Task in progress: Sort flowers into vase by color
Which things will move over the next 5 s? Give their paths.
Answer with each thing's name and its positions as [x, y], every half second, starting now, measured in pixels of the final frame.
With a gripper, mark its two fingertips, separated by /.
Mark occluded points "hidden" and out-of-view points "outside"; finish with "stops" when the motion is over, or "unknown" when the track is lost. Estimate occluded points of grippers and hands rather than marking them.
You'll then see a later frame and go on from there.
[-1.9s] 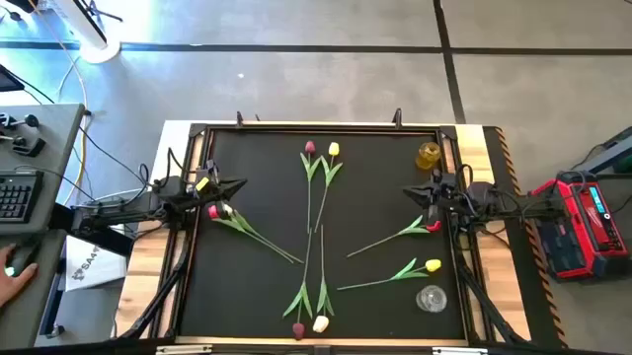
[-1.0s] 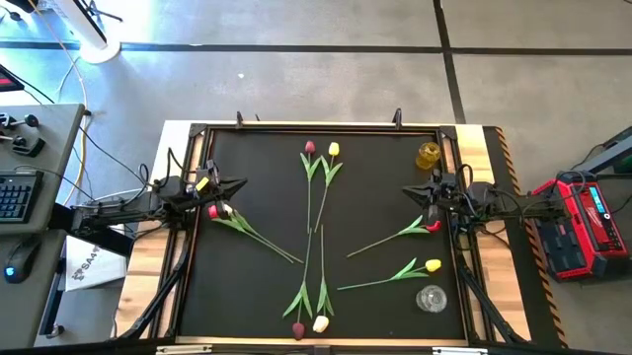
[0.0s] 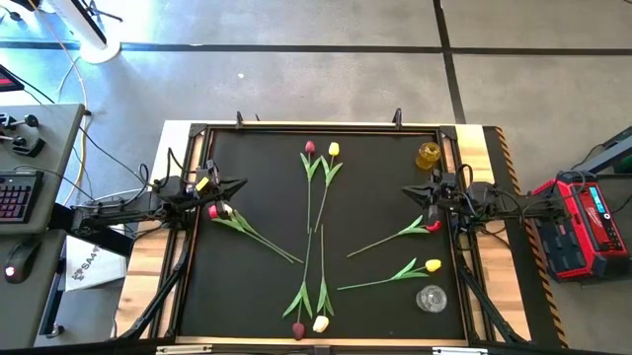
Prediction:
left gripper: [247, 179]/[246, 181] [247, 179]/[246, 181] [245, 178]/[244, 180] [247, 177]/[246, 179] [255, 180]/[254, 182] [262, 183]/[261, 185] [272, 189]/[271, 191] [281, 197]/[280, 201] [283, 202]/[283, 206] [287, 204]/[287, 211] [290, 212]/[290, 219]
right gripper: [403, 188]/[403, 191] [403, 188]/[403, 191] [417, 166]/[416, 168] [419, 158]/[417, 160] [411, 167]/[409, 169] [401, 178]/[400, 181] [391, 185]/[392, 190] [376, 181]/[378, 190] [356, 170]/[357, 181] [340, 162]/[339, 175] [330, 173]/[329, 187]

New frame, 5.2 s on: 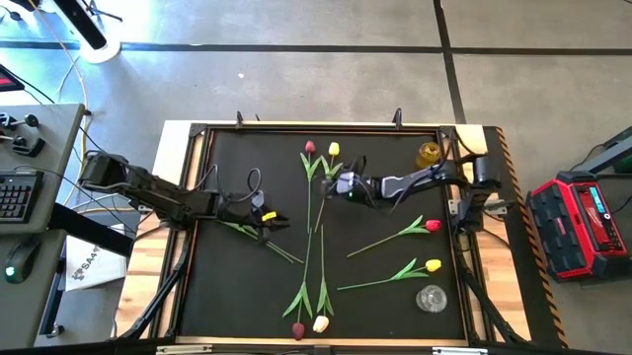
yellow tulip: [329, 178] [329, 178] [329, 178] [329, 178] [335, 180] [335, 181] [322, 182] [305, 187] [298, 198] [300, 198] [307, 191]
left gripper: [288, 218]/[289, 225] [289, 219]/[290, 226] [289, 209]/[290, 215] [288, 198]/[290, 204] [287, 195]/[290, 202] [285, 193]/[288, 200] [286, 187]/[289, 194] [294, 192]/[297, 199] [298, 201]/[299, 205] [304, 201]/[305, 204] [312, 195]/[312, 198]
right gripper: [325, 180]/[324, 195] [321, 162]/[334, 171] [323, 164]/[334, 171] [324, 167]/[335, 171] [331, 169]/[335, 170] [328, 169]/[332, 170] [316, 176]/[320, 177] [305, 190]/[307, 193] [302, 203]/[304, 207] [311, 198]/[310, 206] [327, 182]/[321, 196]

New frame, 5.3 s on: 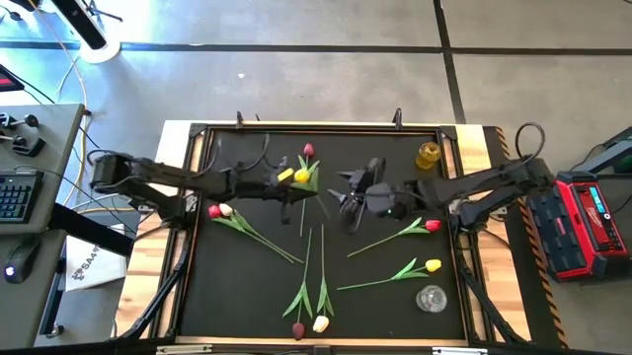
yellow tulip: [311, 186] [333, 182] [355, 177] [366, 176] [369, 180] [369, 183] [369, 183] [375, 166] [425, 135] [460, 119] [463, 108]
left gripper: [317, 191]/[317, 194] [338, 187]/[338, 190] [359, 183]/[359, 186] [370, 182]/[369, 184] [373, 187]/[372, 189] [374, 190]/[373, 193] [373, 190]/[372, 193] [370, 179]/[368, 188] [365, 174]/[362, 185] stops
right gripper: [337, 173]/[328, 190] [359, 196]/[349, 219] [381, 220]/[371, 247] [385, 206]/[377, 225] [377, 189]/[370, 199] [373, 189]/[367, 197] [370, 191]/[367, 196] [376, 179]/[375, 182] [424, 143]/[421, 145] [455, 128]/[452, 129] [459, 120]/[456, 121]

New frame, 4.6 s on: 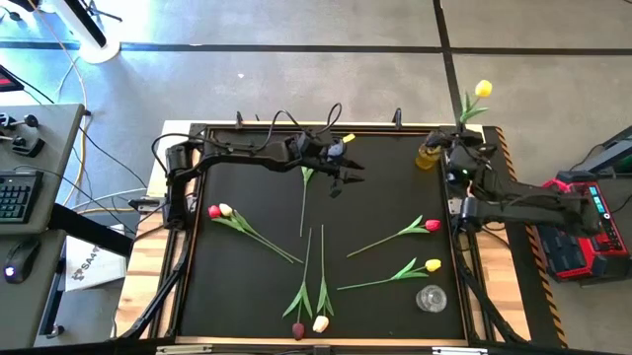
yellow tulip: [466, 116] [463, 106] [455, 106] [437, 116] [418, 128] stops
left gripper: [364, 168]/[364, 179] [365, 170]/[364, 182] [365, 171]/[364, 182] [361, 169]/[361, 180] [355, 167]/[357, 177] [331, 174]/[333, 184] [293, 202]/[289, 210] [302, 227]/[296, 232] [311, 251]/[303, 254] [314, 228]/[305, 230] [294, 202]/[285, 204]
right gripper: [460, 126]/[457, 127] [459, 118]/[456, 119] [452, 116]/[449, 117] [438, 126]/[433, 128] [424, 137]/[416, 141] [434, 138]/[409, 155] [402, 168]/[394, 172] [392, 174]/[387, 179] [382, 179]/[380, 186] stops

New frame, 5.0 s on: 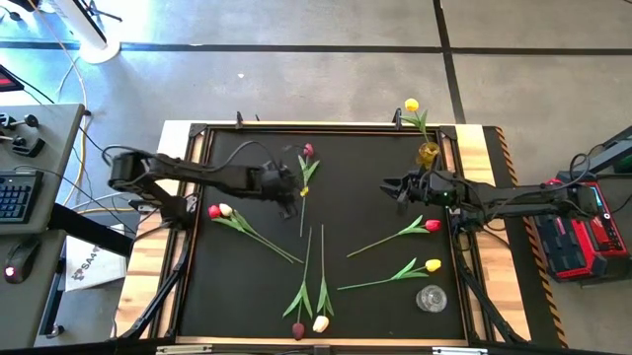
yellow tulip: [400, 275] [400, 275] [400, 275] [400, 275] [400, 275] [400, 275] [400, 275] [400, 276] [398, 275] [395, 273] [377, 243]
left gripper: [294, 202]/[285, 204] [279, 192]/[271, 191] [272, 192]/[265, 193] [304, 199]/[302, 206] [337, 208]/[338, 217] [325, 218]/[326, 226] [316, 219]/[316, 228] [316, 214]/[318, 223] [321, 208]/[322, 217] [330, 205]/[331, 214] [344, 204]/[342, 214]
right gripper: [382, 179]/[380, 186] [384, 163]/[380, 169] [384, 165]/[380, 171] [393, 178]/[390, 185] [406, 197]/[403, 210] [415, 232]/[413, 249] [416, 259]/[417, 276] [416, 267]/[418, 281] [415, 270]/[416, 278] [413, 272]/[413, 276] [389, 248]/[387, 251]

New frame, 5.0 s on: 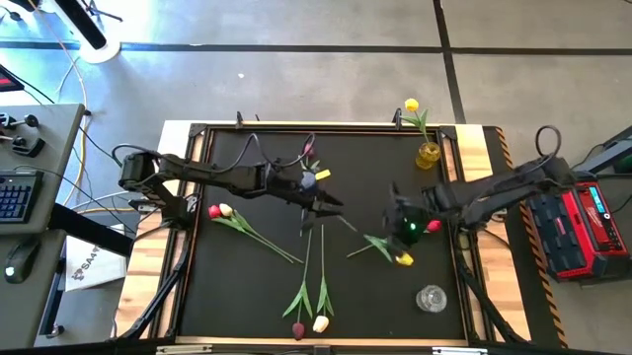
yellow tulip: [377, 243] [359, 228] [355, 225] [354, 220] [354, 206] [357, 188] [354, 163] [352, 157] [352, 162] [377, 145] [421, 118]
left gripper: [344, 204]/[342, 214] [342, 205]/[338, 216] [339, 209]/[338, 219] [341, 212]/[340, 215] [348, 206]/[347, 209] [351, 201]/[350, 203] [352, 181]/[351, 183] [352, 177]/[351, 178] [352, 180]/[352, 184] [342, 190]/[342, 196] [339, 185]/[340, 191]
right gripper: [389, 248]/[387, 251] [373, 234]/[370, 237] [370, 230]/[366, 234] [367, 220]/[364, 227] [360, 194]/[364, 205] [379, 154]/[381, 167] [380, 142]/[379, 158] [350, 160]/[349, 175] [343, 166]/[342, 169] [370, 147]/[369, 150] [414, 122]/[412, 125]

